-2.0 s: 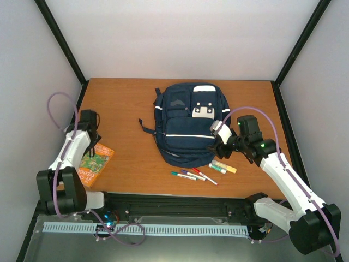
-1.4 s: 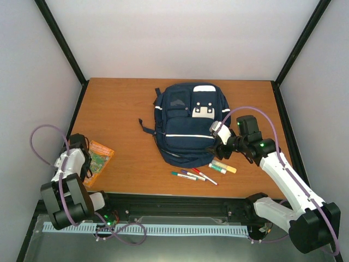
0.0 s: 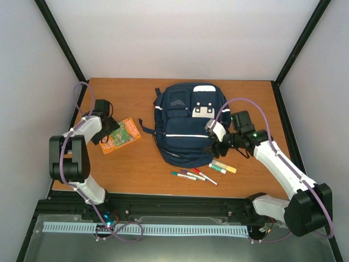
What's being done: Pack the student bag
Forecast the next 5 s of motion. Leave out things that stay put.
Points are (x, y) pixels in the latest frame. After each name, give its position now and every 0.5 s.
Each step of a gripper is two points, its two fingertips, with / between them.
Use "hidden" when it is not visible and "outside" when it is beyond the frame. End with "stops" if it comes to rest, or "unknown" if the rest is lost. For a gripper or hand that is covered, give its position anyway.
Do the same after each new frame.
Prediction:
orange paperback book: (118, 136) (118, 136) (118, 136) (118, 136) (119, 137) (126, 146) (127, 146) (129, 146) stops
robot's left gripper: (96, 139)/(112, 128) (86, 136)/(104, 123) (88, 145)/(104, 133) (92, 143)/(107, 131) (100, 137)/(113, 126) (117, 127)/(132, 119) (102, 129)/(119, 118) (108, 151)/(121, 138) (108, 158)/(121, 145) (112, 158)/(124, 145) (118, 149)/(128, 136)
robot's right gripper: (202, 150)/(209, 139) (162, 135)/(167, 125) (141, 134)/(145, 128) (137, 136)/(141, 132) (138, 145)/(140, 142) (132, 181)/(134, 176) (139, 163)/(140, 156) (138, 137)/(142, 131) (138, 140)/(141, 136) stops

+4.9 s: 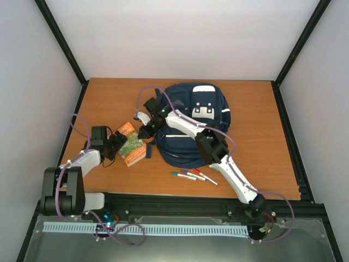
orange paperback book: (130, 144) (131, 141) (132, 139) (129, 138) (123, 122) (140, 108) (165, 112) (175, 115) (178, 116) (183, 115) (209, 105)
robot's left gripper: (117, 150)/(127, 137) (124, 145)/(132, 133) (126, 146)/(131, 137) (125, 147)/(127, 144) (115, 126)/(117, 123) (131, 112)/(133, 112) (156, 116)/(157, 117) (165, 118)/(166, 119) (167, 118)/(168, 119) (169, 117)/(169, 119) (166, 114)/(171, 118)
robot's right gripper: (139, 139)/(141, 138) (141, 136)/(143, 135) (141, 136)/(143, 134) (142, 135)/(145, 132) (168, 106)/(175, 100) (202, 124)/(210, 118) (199, 130)/(208, 117) (193, 120)/(197, 110) (192, 119)/(191, 111) (193, 118)/(192, 116) (216, 109)/(217, 108)

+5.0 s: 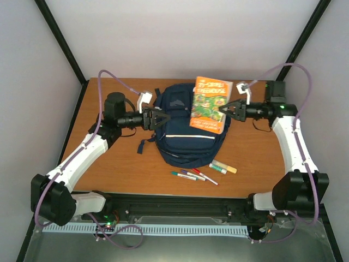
orange paperback book: (210, 105) (248, 120) (253, 120) (253, 121) (254, 121) (250, 123) (237, 130) (220, 142) (203, 156) (195, 143) (192, 137)
navy blue backpack: (191, 124) (191, 124) (191, 124) (191, 124) (191, 123) (191, 122) (191, 121) (191, 120) stops
robot's left gripper: (165, 114)/(171, 118) (175, 130)/(185, 140) (189, 142)/(194, 154) (192, 143)/(195, 154) (196, 144)/(197, 146) (197, 132)/(198, 134) (195, 115)/(196, 117) (189, 109)/(190, 110) (192, 106)/(192, 106) stops
robot's right gripper: (219, 109)/(220, 108) (252, 124)/(254, 124) (257, 126)/(260, 126) (257, 127)/(259, 127) (258, 127)/(260, 127) (258, 127)/(260, 128) (248, 131)/(249, 133) (228, 136)/(229, 138) (211, 154)/(212, 156) (204, 137)/(205, 139) (198, 136)/(199, 138)

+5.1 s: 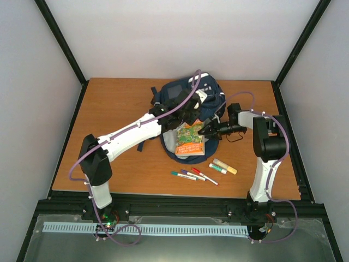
orange paperback book: (191, 136) (191, 132) (190, 134) (190, 134) (190, 134) (189, 130) (185, 120) (183, 118) (183, 117) hidden hidden
robot's left gripper: (192, 106)/(193, 107) (189, 108)/(190, 109) (186, 110)/(187, 111) (185, 109)/(186, 110) (184, 108)/(185, 109) (185, 109)/(186, 110) (185, 109)/(186, 110) (185, 110)/(186, 110) (192, 116)/(193, 117) (191, 130)/(199, 136) (150, 130)/(164, 133)
robot's right gripper: (198, 133)/(199, 135) (200, 127)/(205, 130) (207, 139)/(214, 137) (196, 152)/(199, 143) (192, 152)/(193, 141) (190, 145)/(190, 135) (194, 130)/(195, 120) (198, 143)/(202, 131) (216, 135)/(224, 123) (219, 121)/(228, 115) (205, 136)/(212, 130)

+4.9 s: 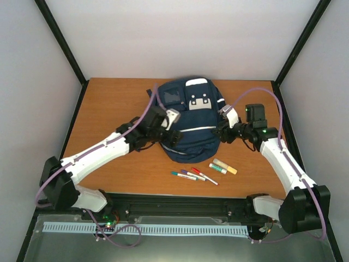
robot's left gripper: (168, 128)/(182, 136) (142, 134)/(156, 135) (149, 132)/(163, 133) (160, 134)/(170, 137) (164, 140)/(173, 143) (158, 141)/(166, 144) (163, 140)/(169, 143) (164, 142)/(165, 142) (162, 143)/(164, 143) (163, 142)/(166, 144) (165, 143)/(165, 143)
robot's right gripper: (211, 131)/(219, 125) (203, 142)/(209, 137) (208, 143)/(214, 137) (215, 138)/(221, 134) (219, 124)/(226, 120) (214, 133)/(221, 128) (212, 141)/(218, 135) stops

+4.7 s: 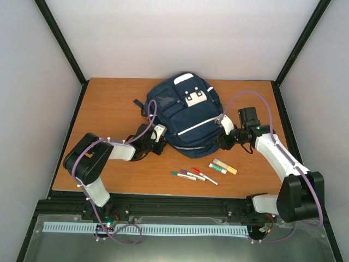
robot's left gripper: (165, 143)/(166, 143) (164, 143)/(164, 143) (161, 146)/(167, 148) (160, 142)/(166, 144) (167, 144)/(171, 146) (165, 143)/(168, 145) (163, 144)/(166, 145) (165, 139)/(168, 141) (167, 142)/(170, 144) (166, 145)/(166, 145) (170, 154)/(170, 154)
robot's right gripper: (211, 142)/(217, 136) (211, 142)/(217, 136) (211, 144)/(216, 140) (211, 144)/(216, 140) (211, 144)/(216, 140) (211, 144)/(216, 140) (211, 144)/(216, 140) (211, 144)/(216, 140) (211, 144)/(216, 140) (212, 144)/(216, 140) (212, 147)/(216, 144)

